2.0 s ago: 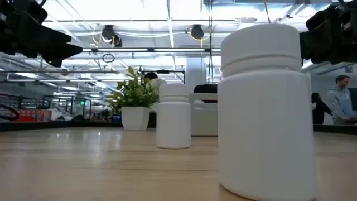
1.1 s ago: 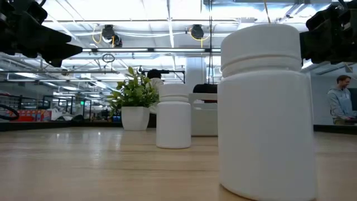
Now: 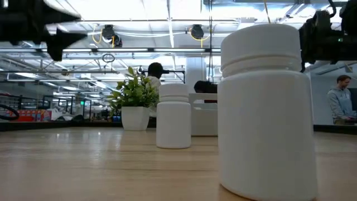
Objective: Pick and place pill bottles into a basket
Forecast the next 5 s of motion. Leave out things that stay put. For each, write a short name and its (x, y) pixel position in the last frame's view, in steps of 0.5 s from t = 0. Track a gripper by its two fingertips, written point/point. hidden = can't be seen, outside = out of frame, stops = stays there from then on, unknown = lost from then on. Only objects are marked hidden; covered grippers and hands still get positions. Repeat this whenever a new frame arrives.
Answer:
robot's left gripper: (88, 33)/(81, 16) outside (74, 14)/outside (79, 4)/outside outside outside outside outside outside outside outside
robot's right gripper: (267, 46)/(265, 57) outside/(276, 16) (282, 14)/(275, 29) outside outside outside outside outside outside outside outside

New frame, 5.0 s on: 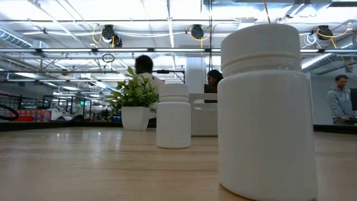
white pill bottle: hidden hidden hidden hidden hidden hidden hidden (272, 31) (219, 39) (212, 58) (210, 83)
robot's right gripper: outside outside outside outside outside outside outside (257, 11)/(264, 25) (221, 19)/(227, 30) (212, 38)/(218, 46) (210, 67)/(215, 72)

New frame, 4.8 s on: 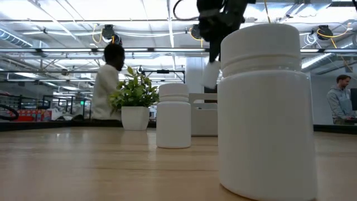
white pill bottle: (211, 74) (209, 96) (209, 105) (210, 110) (210, 111) (212, 113) (219, 114) stops
robot's right gripper: (210, 57)/(216, 63) (207, 79)/(212, 83) (211, 90)/(215, 94) (210, 92)/(213, 96) (212, 92)/(215, 96) (214, 93)/(217, 97) (218, 100)/(221, 103) (219, 97)/(221, 102) (219, 63)/(224, 73) outside/(209, 12) outside/(210, 9)

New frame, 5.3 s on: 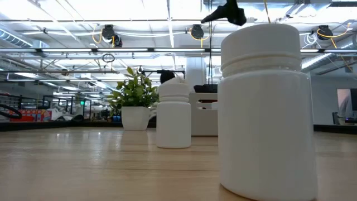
robot's right gripper: outside/(200, 12) outside outside outside stops

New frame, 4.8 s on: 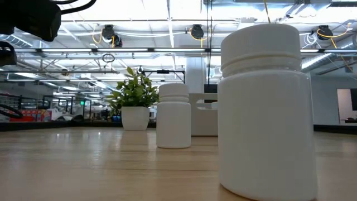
white pill bottle: hidden hidden (0, 99) (52, 81) (141, 30) (171, 28) (182, 43) (186, 71) (189, 86) (191, 100) (195, 108)
robot's left gripper: outside outside outside (55, 76)/(54, 61) (135, 29)/(139, 12) (163, 27)/(168, 14) (178, 40)/(184, 30) (183, 67)/(188, 60) (187, 79)/(191, 74) (190, 92)/(195, 87) (191, 101)/(193, 99)

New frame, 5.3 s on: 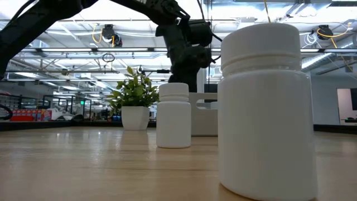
white pill bottle: (198, 109) (206, 111) (211, 113) (214, 114) (217, 115) (220, 116) (217, 110) (211, 80) (204, 50) (202, 41) (202, 37)
robot's left gripper: (194, 99)/(197, 97) (198, 106)/(204, 100) (204, 114)/(210, 111) (204, 120)/(208, 118) (206, 124)/(210, 122) (209, 131)/(214, 129) (206, 124)/(210, 122) (201, 95)/(204, 92) (200, 58)/(204, 52) (198, 44)/(202, 36) (199, 43)/(203, 34)
robot's right gripper: outside outside outside outside outside outside outside outside outside outside/(225, 15) (219, 6)/(222, 31)

